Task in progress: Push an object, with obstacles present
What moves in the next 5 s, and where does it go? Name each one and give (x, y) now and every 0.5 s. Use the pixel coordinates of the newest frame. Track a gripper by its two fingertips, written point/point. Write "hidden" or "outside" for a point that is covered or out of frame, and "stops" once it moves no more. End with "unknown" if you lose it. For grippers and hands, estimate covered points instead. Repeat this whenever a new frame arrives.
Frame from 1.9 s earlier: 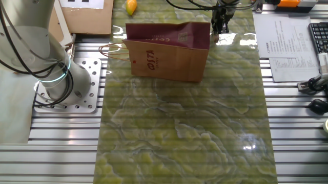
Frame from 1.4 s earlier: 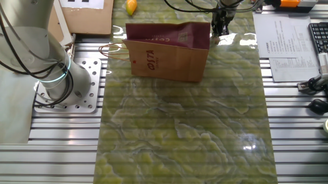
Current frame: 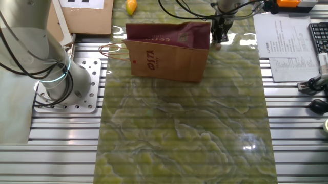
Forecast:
small wooden block: (218, 46) (218, 47) (218, 47) (218, 48) (218, 48) (218, 48) (219, 48) (219, 49) (220, 53) (222, 57) (224, 60)
gripper: (214, 44)/(214, 44) (213, 46)/(213, 46) (214, 45)/(214, 45) (213, 45)/(213, 45) (214, 45)/(214, 45) (214, 45)/(214, 45) (216, 45)/(216, 45) (219, 45)/(219, 45) (220, 48)/(220, 48) (222, 52)/(222, 52) (223, 56)/(223, 56)

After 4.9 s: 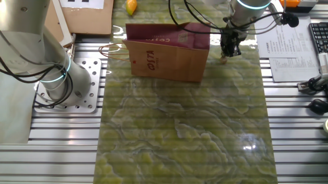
small wooden block: (223, 60) (224, 61) (224, 63) (225, 65) (225, 67) (226, 70) (227, 73) (227, 76) (228, 77) stops
gripper: (223, 56)/(223, 56) (224, 58)/(224, 58) (224, 60)/(224, 60) (224, 61)/(224, 61) (225, 63)/(225, 63) (225, 67)/(225, 67) (225, 70)/(225, 70) (225, 72)/(225, 72) (227, 73)/(227, 73) stops

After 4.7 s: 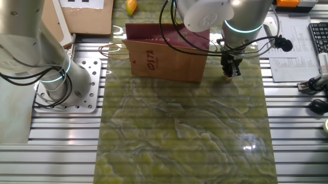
gripper: (226, 74)/(226, 74) (226, 75)/(226, 75) (226, 75)/(226, 75) (226, 75)/(226, 75) (231, 73)/(231, 73) (233, 75)/(233, 75) (233, 78)/(233, 78) (233, 80)/(233, 80) (233, 79)/(233, 79) (236, 75)/(236, 75) (234, 76)/(234, 76)

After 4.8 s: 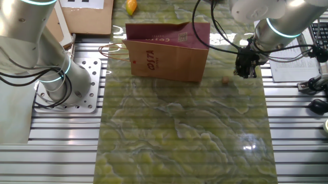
small wooden block: (225, 80) (225, 80) (224, 80) (223, 81) (221, 82) (219, 83) (218, 83) (218, 83) (218, 84) (218, 87) (218, 91)
gripper: (236, 75)/(236, 75) (233, 75)/(233, 75) (231, 76)/(231, 76) (228, 78)/(228, 78) (225, 81)/(225, 81) (225, 78)/(225, 78) (223, 76)/(223, 76) (219, 78)/(219, 78) (219, 80)/(219, 80) (217, 83)/(217, 83) (217, 87)/(217, 87)

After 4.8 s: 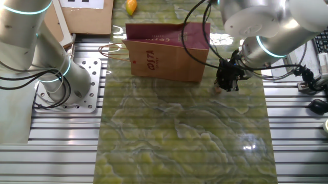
small wooden block: (218, 89) (218, 93) (219, 96) (220, 98) (220, 98) (220, 98) (220, 98) (220, 98) (217, 98) stops
gripper: (217, 86)/(217, 86) (217, 88)/(217, 88) (215, 94)/(215, 94) (214, 97)/(214, 97) (219, 91)/(219, 91) (228, 90)/(228, 90) (228, 94)/(228, 94) (226, 95)/(226, 95) (222, 97)/(222, 97) (224, 96)/(224, 96) (224, 94)/(224, 94)

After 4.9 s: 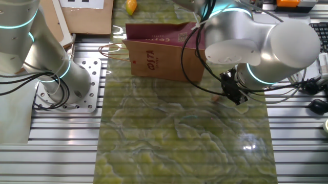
small wooden block: (216, 98) (215, 99) (214, 99) (212, 100) (210, 101) (210, 101) (210, 101) (203, 103) (197, 104) (194, 105) (194, 105)
gripper: (224, 94)/(224, 94) (221, 96)/(221, 96) (220, 96)/(220, 96) (218, 97)/(218, 97) (215, 98)/(215, 98) (216, 98)/(216, 98) (216, 98)/(216, 98) (210, 101)/(210, 101) (200, 103)/(200, 103) stops

